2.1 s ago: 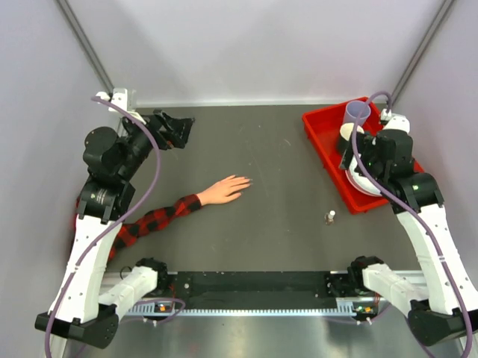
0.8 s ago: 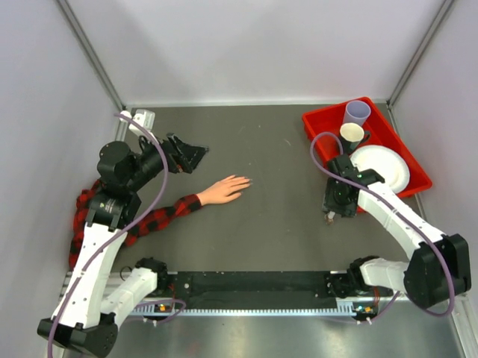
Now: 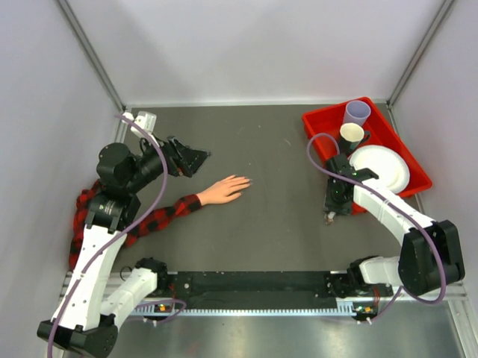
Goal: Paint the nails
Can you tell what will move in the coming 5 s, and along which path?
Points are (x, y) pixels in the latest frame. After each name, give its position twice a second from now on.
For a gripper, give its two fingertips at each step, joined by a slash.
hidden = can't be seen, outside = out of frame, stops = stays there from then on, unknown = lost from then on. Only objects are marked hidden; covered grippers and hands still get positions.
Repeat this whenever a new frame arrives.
glass nail polish bottle: (329, 219) (318, 218) (273, 214) (262, 218) (260, 221) (258, 219) (253, 206) (244, 189) (243, 190) (243, 193) (249, 222)
white brush cap: (332, 214) (321, 213) (280, 209) (269, 212) (268, 216) (266, 214) (259, 200) (249, 181) (247, 181) (246, 185) (254, 215)
robot's left gripper: (190, 146)/(209, 151) (203, 158)/(218, 165) (251, 202)/(252, 217) (256, 209)/(256, 223) (260, 217)/(259, 228) (261, 220)/(261, 227) (255, 206)/(256, 211) (244, 189)/(248, 194) (244, 190)/(247, 195) (243, 194)/(247, 198) (253, 224)/(253, 229)
robot's right gripper: (329, 212)/(336, 213) (325, 212)/(326, 212) (270, 202)/(270, 201) (268, 211)/(268, 210) (266, 212)/(267, 211) (263, 212)/(263, 211) (256, 201)/(275, 194) (252, 183)/(264, 184) (244, 183)/(249, 183) (246, 185)/(246, 185) (249, 213)/(249, 212)

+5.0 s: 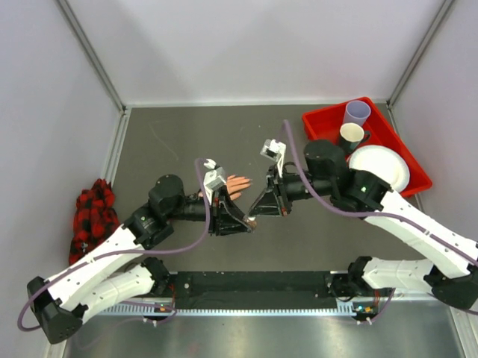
glass nail polish bottle: (249, 223) (244, 220) (231, 189) (228, 186) (232, 192) (242, 221) (243, 218) (231, 188) (232, 199) (239, 220) (242, 226)
white brush cap: (254, 216) (250, 210) (234, 179) (231, 176) (235, 182) (245, 210) (248, 207) (236, 178) (237, 188) (243, 209) (247, 215)
robot's left gripper: (253, 224)/(253, 229) (250, 219)/(250, 225) (233, 186)/(236, 191) (230, 185)/(235, 189) (233, 187)/(237, 191) (248, 219)/(248, 225) (251, 228)/(249, 234) (235, 184)/(239, 189) (234, 184)/(238, 189) (247, 212)/(248, 218) (251, 234)/(249, 240)
robot's right gripper: (249, 213)/(249, 212) (246, 218)/(246, 207) (233, 189)/(257, 180) (229, 179)/(239, 177) (231, 178)/(232, 178) (239, 211)/(239, 209) (240, 220)/(240, 216) (236, 185)/(252, 178) (231, 177)/(233, 177) (240, 204)/(241, 203) (242, 227)/(242, 225)

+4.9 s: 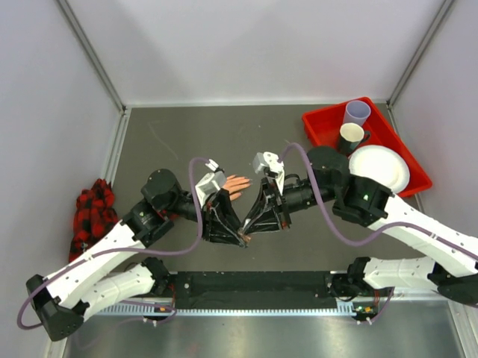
glass nail polish bottle: (243, 236) (238, 195) (232, 190) (235, 196) (245, 233) (241, 191) (232, 183) (232, 188) (236, 208) (235, 195) (230, 188)
white brush cap: (248, 225) (243, 186) (236, 180) (240, 187) (249, 222) (244, 182) (236, 173) (236, 179) (241, 199) (238, 185) (232, 178)
robot's left gripper: (250, 238)/(247, 244) (242, 195)/(245, 201) (233, 188)/(237, 194) (236, 195)/(240, 200) (251, 236)/(248, 242) (243, 192)/(246, 198) (234, 181)/(238, 186) (233, 188)/(236, 193) (245, 229)/(244, 235) (237, 194)/(240, 200) (233, 186)/(236, 191)
robot's right gripper: (242, 230)/(242, 228) (242, 194)/(254, 183) (232, 182)/(242, 178) (237, 187)/(237, 187) (247, 226)/(247, 225) (247, 192)/(260, 181) (232, 173)/(242, 169) (234, 180)/(235, 179) (241, 222)/(241, 221) (245, 192)/(255, 181) (228, 179)/(238, 175)

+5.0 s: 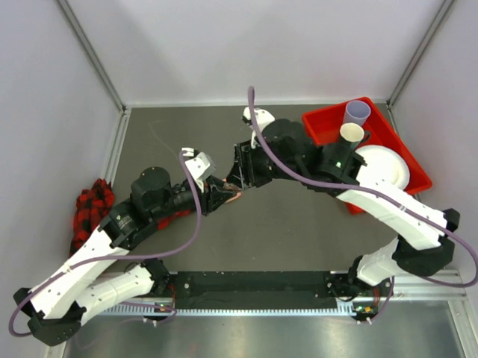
glass nail polish bottle: (229, 187) (234, 195) (237, 205) (232, 198) (228, 187) (228, 188) (228, 190) (229, 190) (230, 191) (233, 197) (234, 202)
white brush cap: (232, 177) (237, 186) (243, 195) (236, 187) (230, 177) (230, 178) (231, 180) (232, 181) (233, 182) (237, 188) (240, 191)
robot's left gripper: (233, 186)/(236, 192) (236, 195)/(239, 201) (246, 228)/(244, 235) (236, 193)/(239, 199) (229, 186)/(233, 192) (231, 186)/(235, 191) (231, 187)/(235, 193) (231, 188)/(235, 193) (232, 188)/(235, 194) (235, 195)/(238, 201) (236, 203)/(238, 209)
robot's right gripper: (228, 179)/(240, 174) (232, 189)/(233, 188) (239, 222)/(239, 221) (242, 191)/(260, 178) (226, 177)/(239, 172) (227, 181)/(236, 177) (227, 186)/(235, 182) (229, 183)/(236, 180) (231, 181)/(234, 180) (234, 187)/(236, 185) (237, 191)/(239, 188)

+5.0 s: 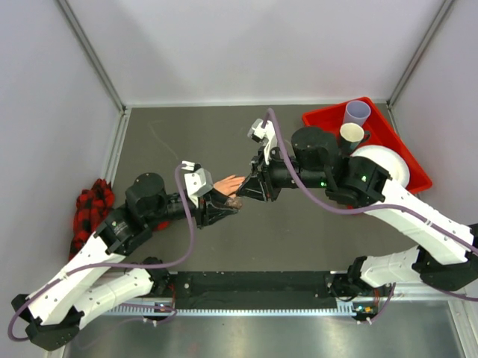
glass nail polish bottle: (235, 203) (235, 202) (235, 202) (229, 193) (216, 168) (203, 134) (208, 135) (209, 140) stops
white brush cap: (240, 192) (243, 189) (245, 187) (254, 183) (262, 178) (251, 181) (245, 182) (241, 185) (242, 187) stops
robot's left gripper: (236, 202)/(238, 209) (237, 201)/(239, 208) (237, 201)/(239, 208) (236, 199)/(238, 205) (215, 162)/(221, 166) (212, 132)/(218, 133) (207, 135)/(212, 136) (208, 139)/(214, 140) stops
robot's right gripper: (237, 191)/(239, 188) (241, 187)/(243, 185) (243, 186)/(244, 183) (247, 182)/(248, 180) (266, 172)/(268, 171) (250, 180)/(252, 179) (242, 181)/(244, 180) (239, 185)/(241, 184) (241, 186)/(243, 185) (241, 189)/(243, 188) (241, 190)/(243, 189)

